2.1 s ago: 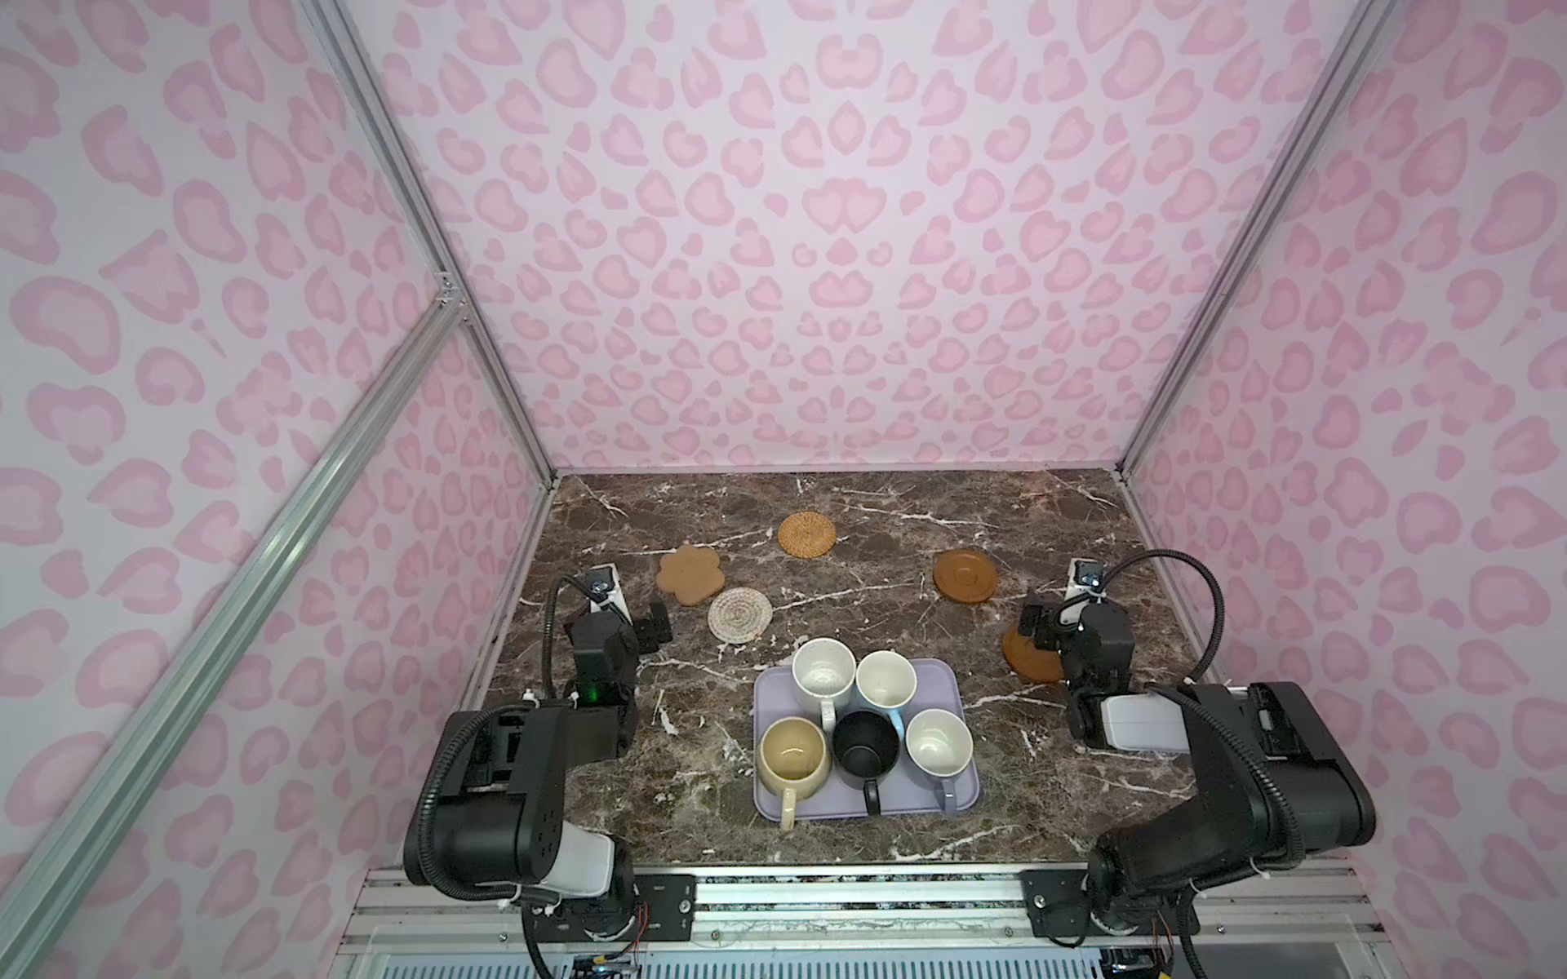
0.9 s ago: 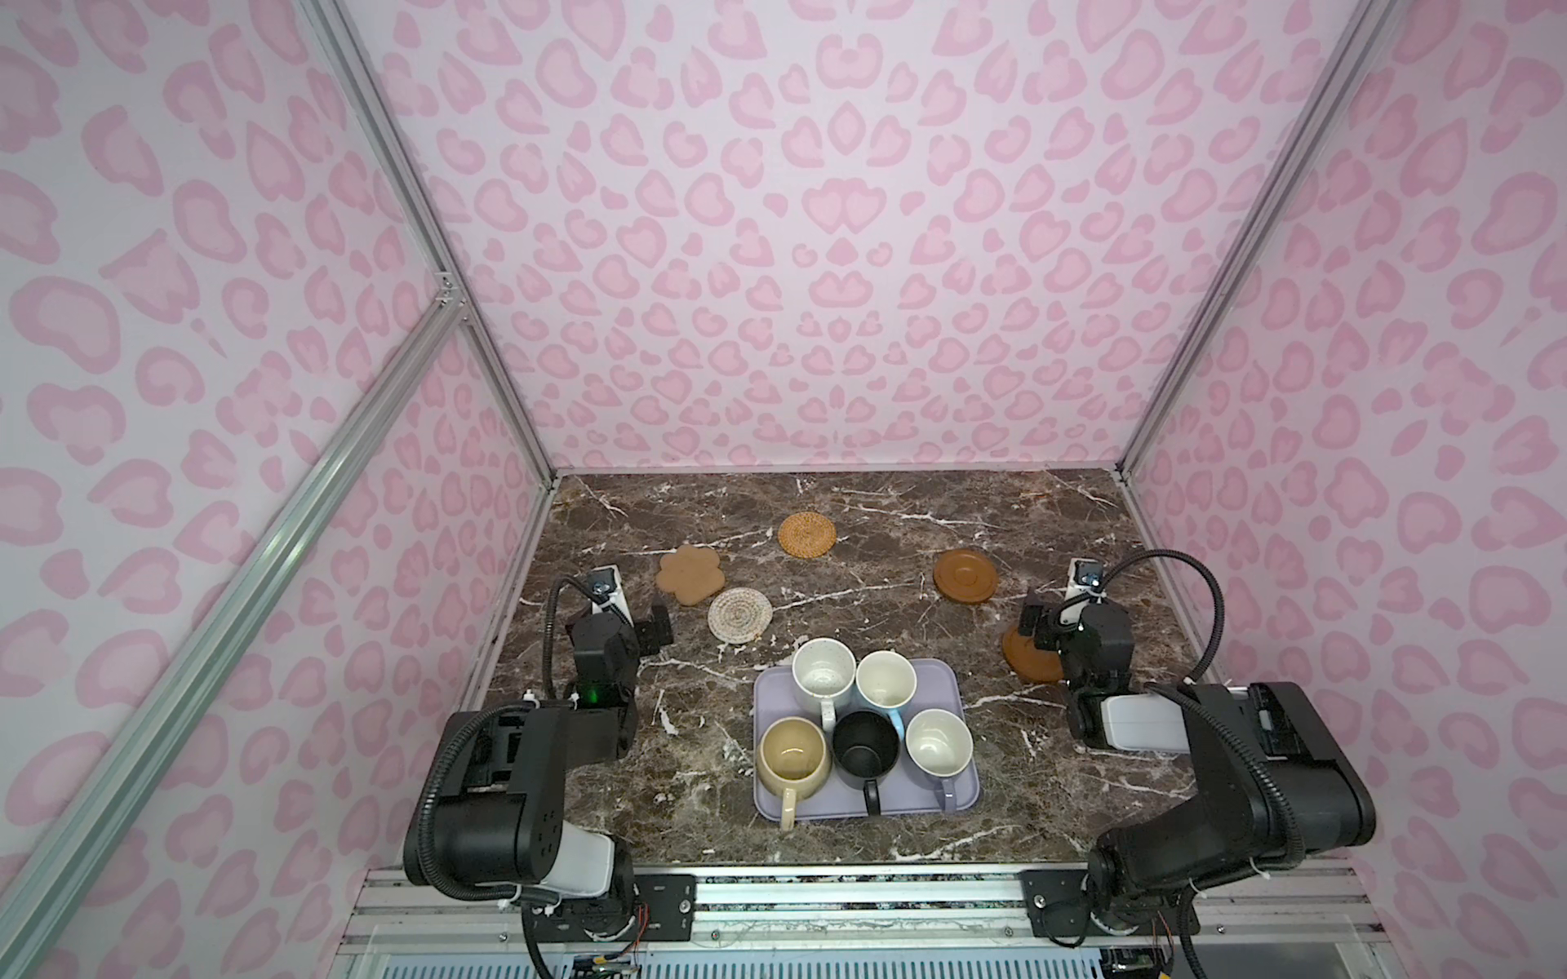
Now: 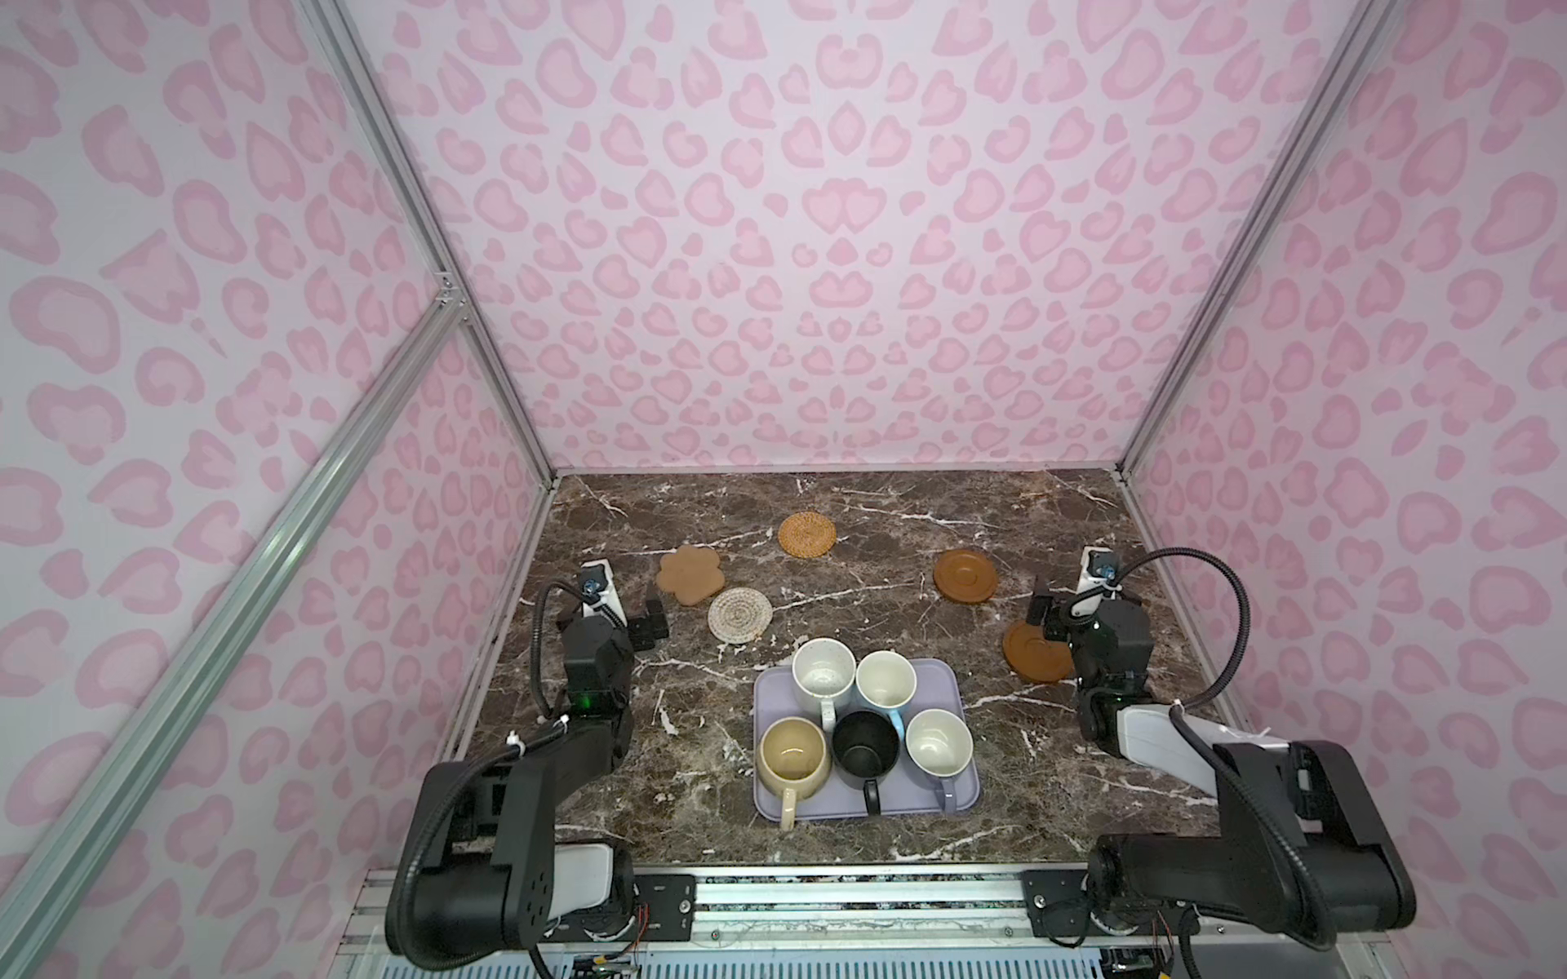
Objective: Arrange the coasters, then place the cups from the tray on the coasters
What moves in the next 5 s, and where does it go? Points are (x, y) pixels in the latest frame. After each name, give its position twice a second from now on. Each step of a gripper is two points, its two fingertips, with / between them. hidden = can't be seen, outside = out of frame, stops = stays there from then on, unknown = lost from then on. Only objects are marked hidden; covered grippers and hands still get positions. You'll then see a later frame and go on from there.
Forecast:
robot's left gripper: (590, 592)/(649, 583) (573, 550)/(632, 534) (603, 535)/(653, 511) (655, 550)/(705, 525) (667, 553)/(718, 529) (669, 563)/(718, 542) (673, 571)/(722, 557) (670, 583)/(720, 571) (673, 591)/(719, 584) (681, 600)/(728, 595) (655, 584)/(703, 565)
robot's right gripper: (1038, 577)/(1104, 582) (1062, 531)/(1131, 541) (992, 530)/(1053, 531) (899, 532)/(959, 518) (830, 544)/(886, 525) (788, 559)/(841, 538) (778, 566)/(829, 547) (778, 569)/(828, 550) stops

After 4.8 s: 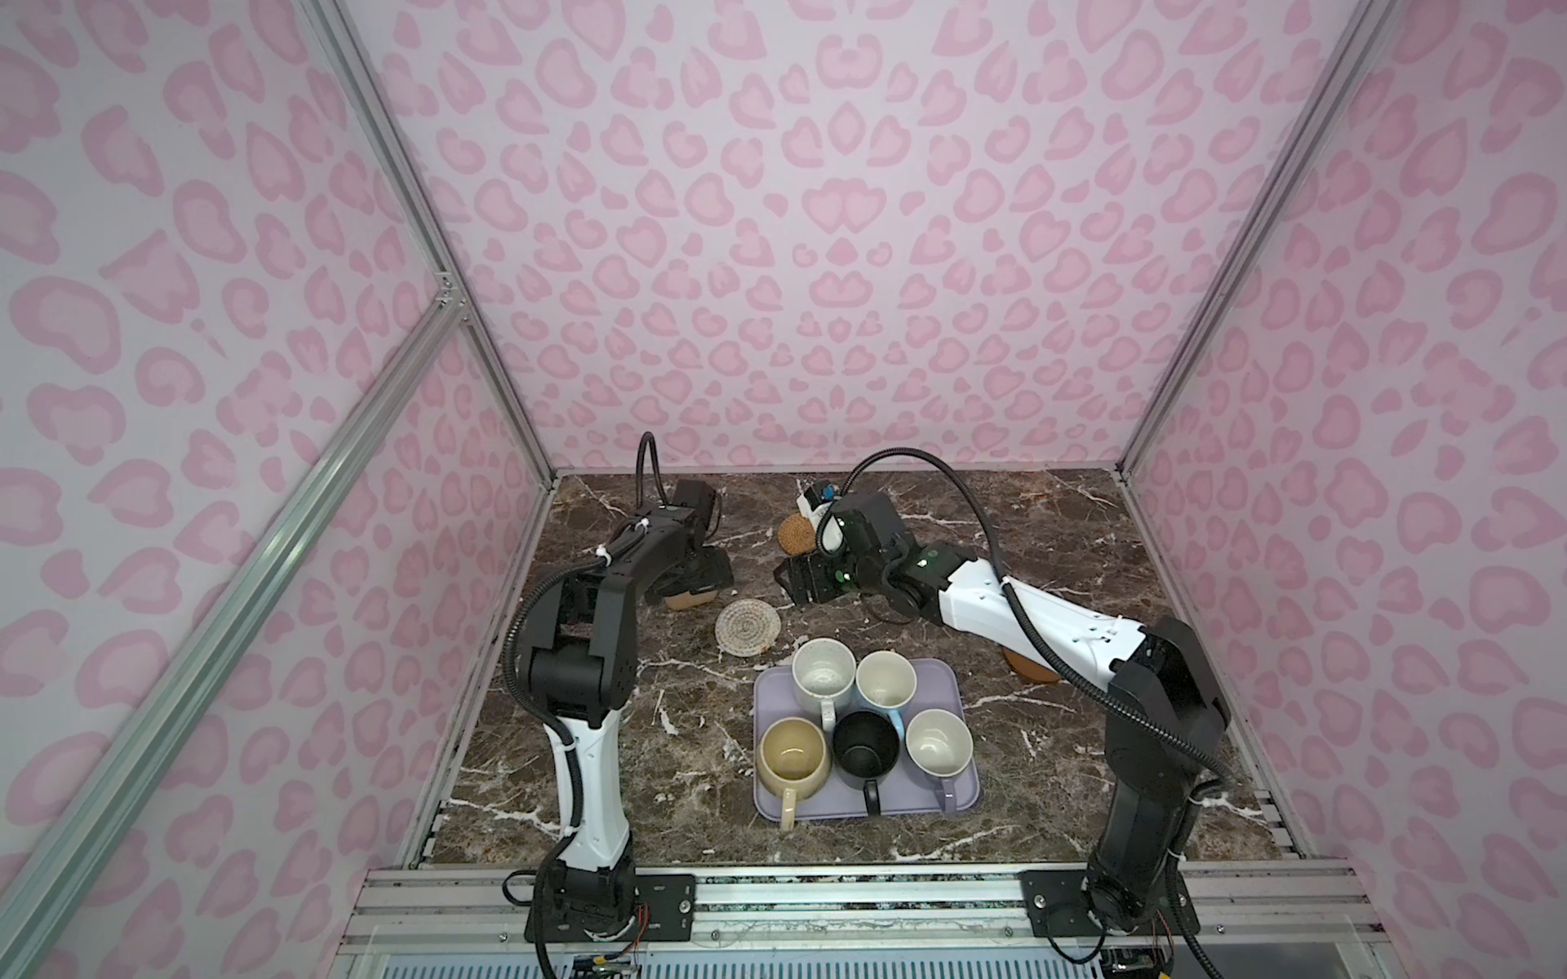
white woven coaster: (747, 627) (747, 627) (747, 627) (747, 627) (747, 627) (747, 627) (747, 627) (747, 627) (749, 619) (761, 599) (766, 585)
robot's left gripper: (665, 591)/(715, 578) (662, 583)/(709, 564) (665, 581)/(714, 566) (671, 581)/(720, 568) (666, 591)/(713, 580) (683, 568)/(733, 557) (693, 610)/(746, 597) (708, 641)/(758, 634) (727, 628)/(765, 622) (740, 600)/(776, 593) (745, 581)/(777, 575)
robot's right gripper: (775, 575)/(821, 557) (776, 578)/(821, 561) (778, 583)/(823, 564) (777, 581)/(821, 564) (776, 579)/(821, 561) (776, 577)/(824, 558) (801, 569)/(853, 548) (818, 578)/(869, 559) (822, 583)/(870, 564) (824, 583)/(872, 565) (836, 588)/(884, 571)

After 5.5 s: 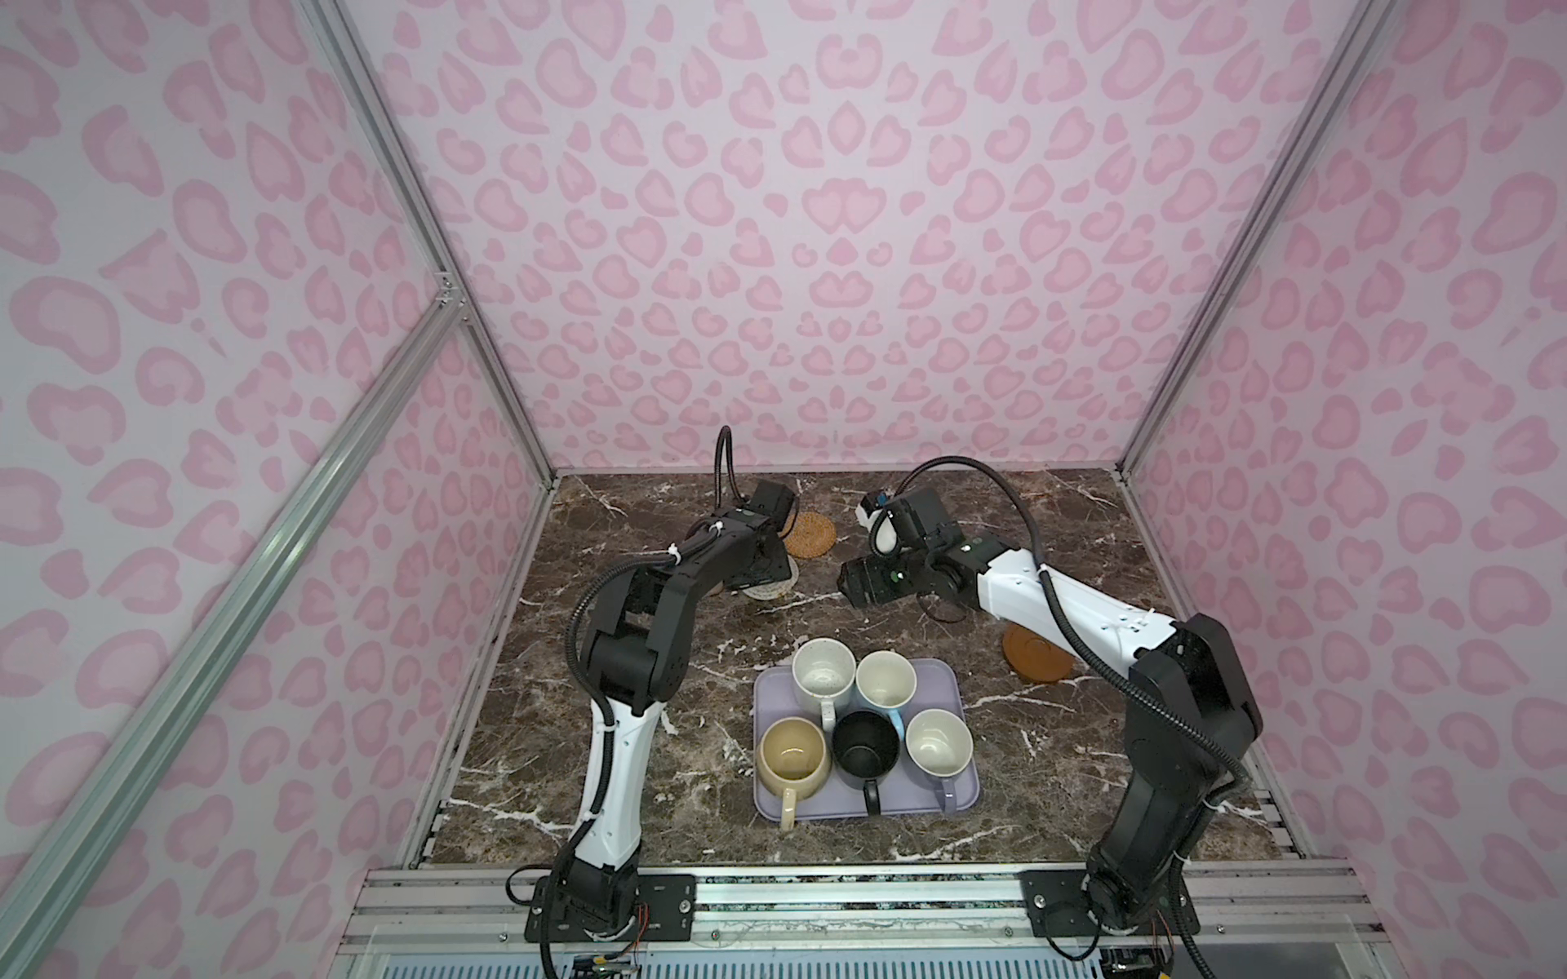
orange wicker coaster: (806, 534) (806, 534) (806, 534) (806, 534) (807, 535) (820, 546) (839, 562) (847, 571) stops
robot's left gripper: (739, 574)/(773, 567) (729, 552)/(777, 540) (756, 536)/(801, 526) (786, 529)/(818, 525) (808, 523)/(839, 521) (818, 535)/(846, 533) (844, 559)/(872, 559) (849, 566)/(878, 566) (850, 563)/(886, 560) (828, 523)/(879, 516) (822, 546)/(875, 538)
robot's right gripper: (840, 585)/(887, 570) (841, 574)/(894, 558) (871, 559)/(915, 551) (865, 554)/(899, 550) (874, 565)/(904, 564) (882, 564)/(911, 563) (892, 564)/(921, 564) (893, 560)/(923, 560) (901, 553)/(935, 553) (946, 552)/(1004, 556) (979, 567)/(1024, 576)

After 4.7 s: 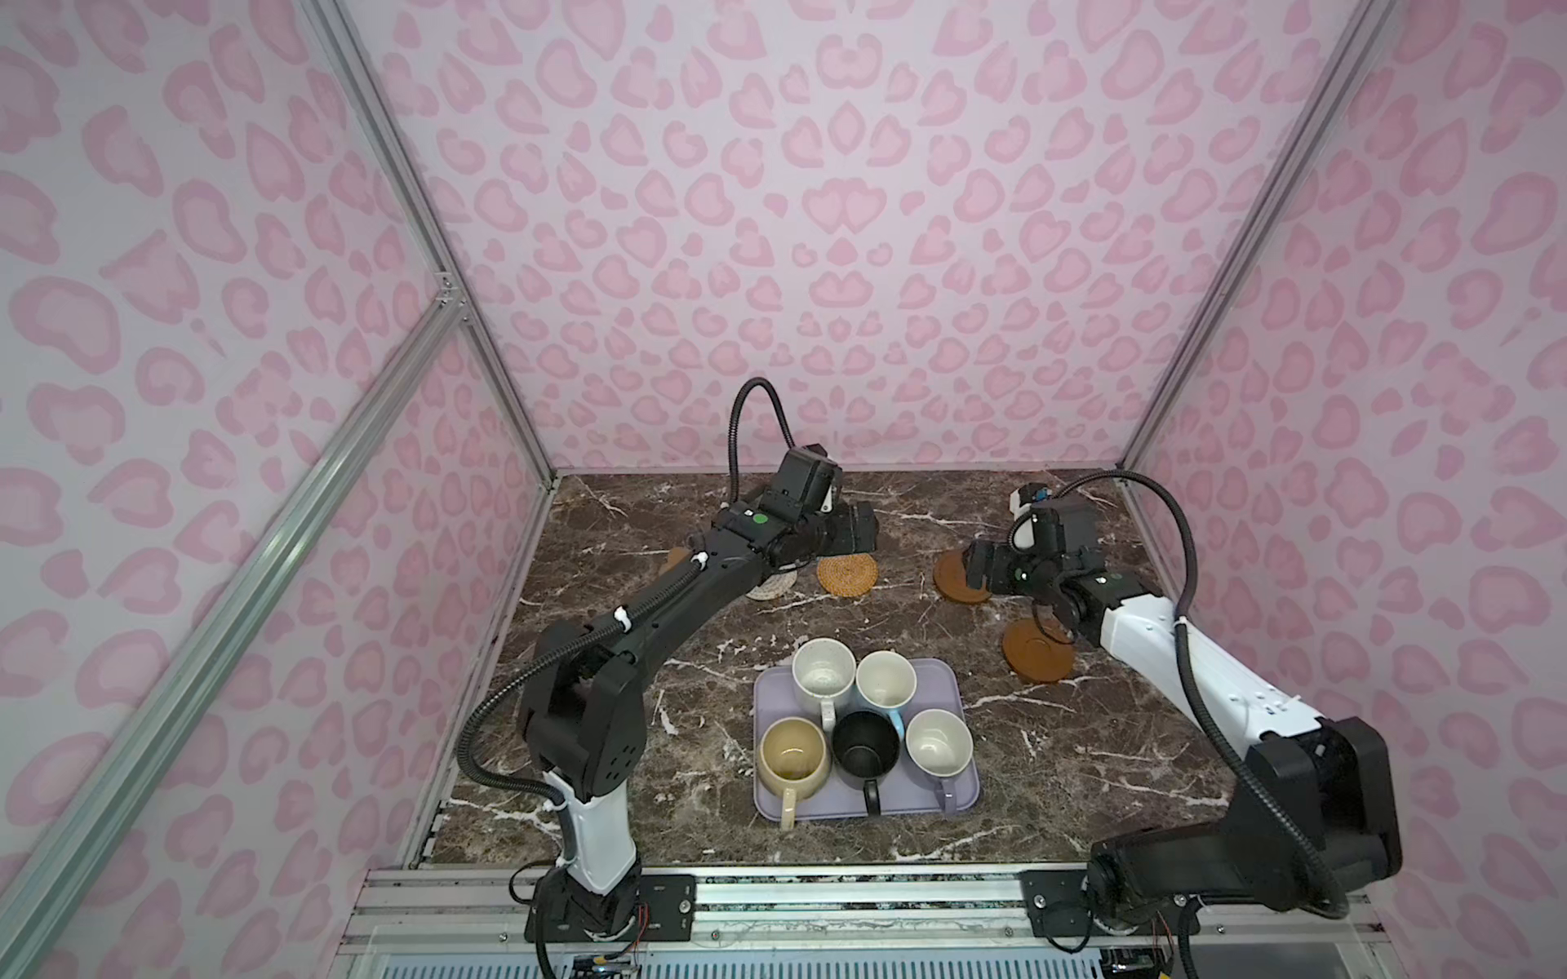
brown wooden coaster: (965, 575) (965, 575) (964, 575) (958, 575) (925, 572) stops
robot's left gripper: (820, 530)/(874, 524) (826, 547)/(878, 540) (830, 549)/(882, 542) (824, 550)/(876, 543) (819, 553)/(871, 545) (819, 553)/(870, 545) (816, 550)/(868, 541) (855, 551)/(908, 549) (901, 564)/(955, 566) stops
robot's right gripper: (966, 557)/(1022, 562) (979, 571)/(1022, 579) (974, 577)/(1010, 584) (960, 572)/(986, 575) (930, 569)/(953, 570) (928, 566)/(952, 567) (924, 541)/(966, 541) (972, 569)/(1034, 574) (1000, 628)/(1055, 641) (1000, 635)/(1034, 642) (993, 637)/(1024, 642)

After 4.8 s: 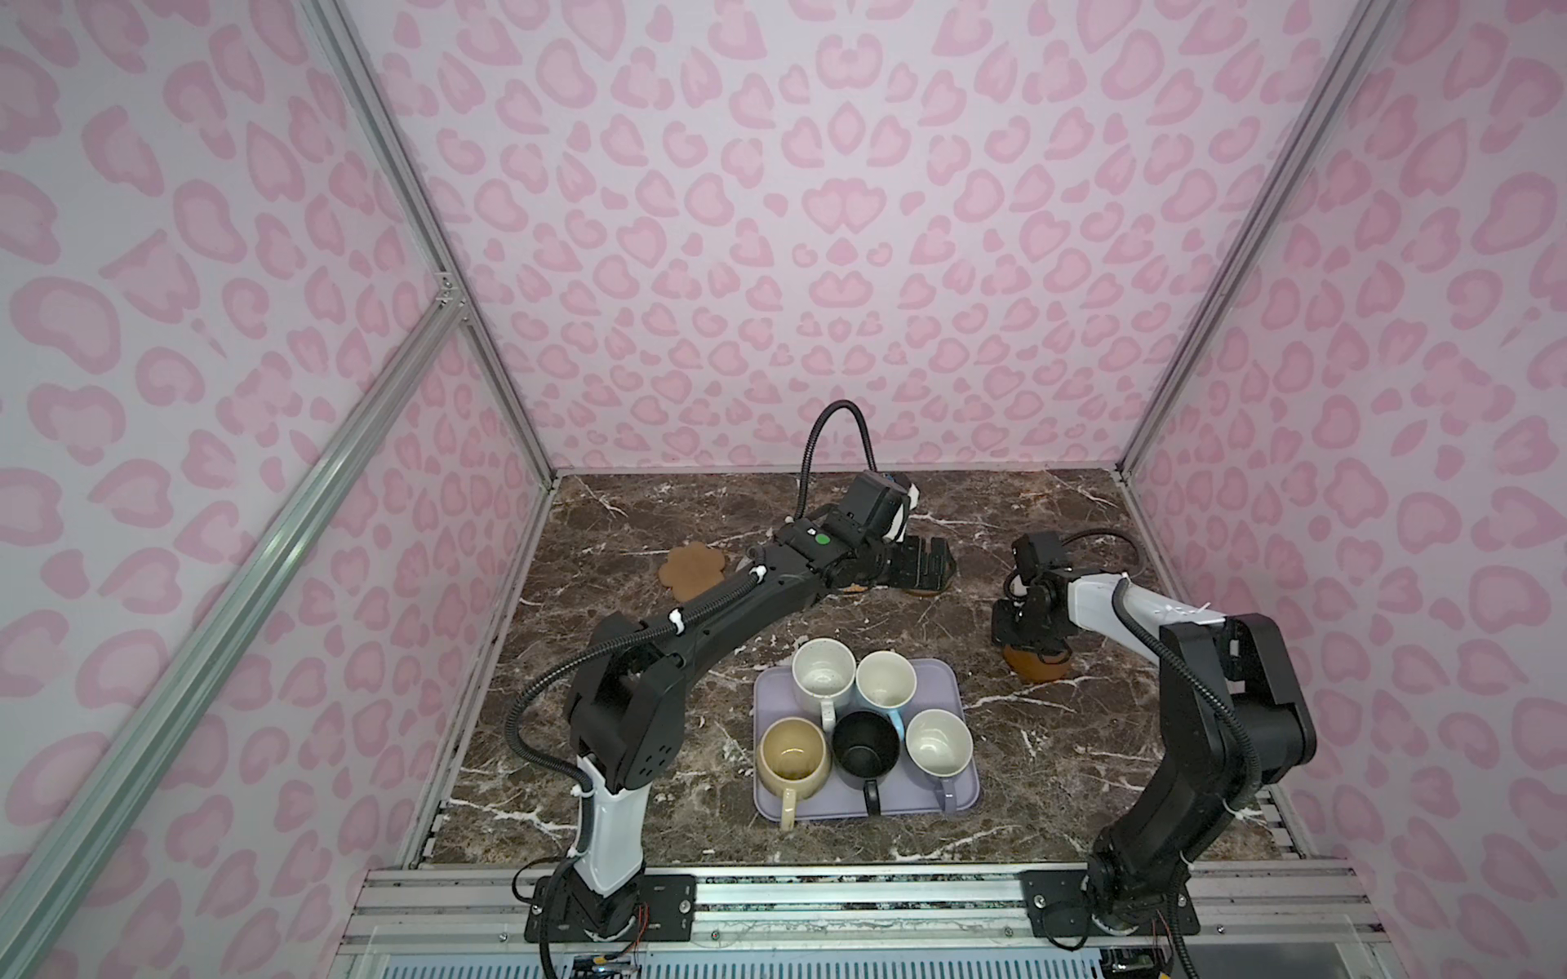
brown wooden coaster: (1036, 649) (1026, 631) (1003, 596) (993, 577) stops
robot's left gripper: (901, 563)/(955, 567) (887, 565)/(940, 567) (875, 556)/(928, 556) (866, 556)/(918, 555) (864, 558)/(916, 555) (842, 540)/(896, 536) (794, 565)/(851, 560) (750, 596)/(808, 586) (783, 668)/(829, 660) (815, 698)/(842, 695) (816, 706)/(841, 705)
robot's right gripper: (993, 640)/(1026, 645) (986, 621)/(1014, 626) (963, 582)/(988, 585) (959, 566)/(983, 571) (958, 563)/(992, 568) (960, 529)/(1013, 532) (970, 581)/(1032, 576) (935, 604)/(987, 587) (879, 646)/(925, 614) stops

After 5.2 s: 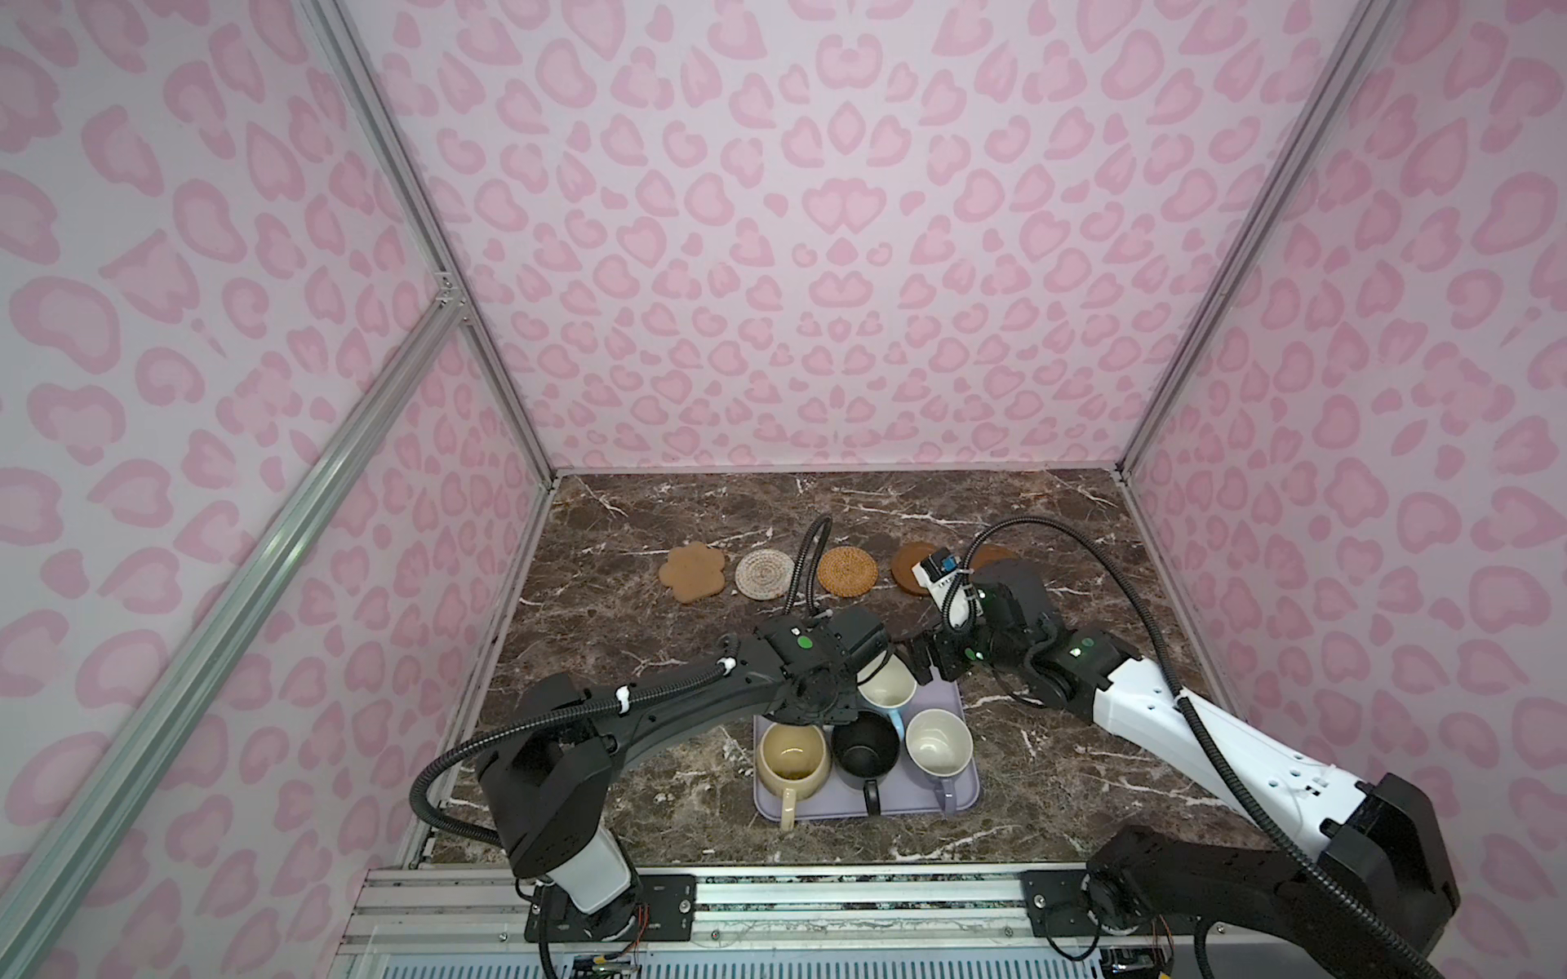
robot's left gripper: (816, 704)/(840, 704) (820, 709)/(836, 709) (822, 711)/(834, 711) (818, 706)/(828, 706) (810, 692)/(820, 691) (783, 645)/(794, 645) (739, 604)/(750, 603) (694, 569)/(703, 567) stops
robot's right gripper: (890, 645)/(939, 615) (895, 647)/(945, 618) (896, 647)/(946, 618) (894, 647)/(943, 616) (879, 652)/(920, 617) (851, 612)/(894, 578) (815, 589)/(861, 561) (780, 555)/(827, 540) (789, 565)/(835, 553) stops

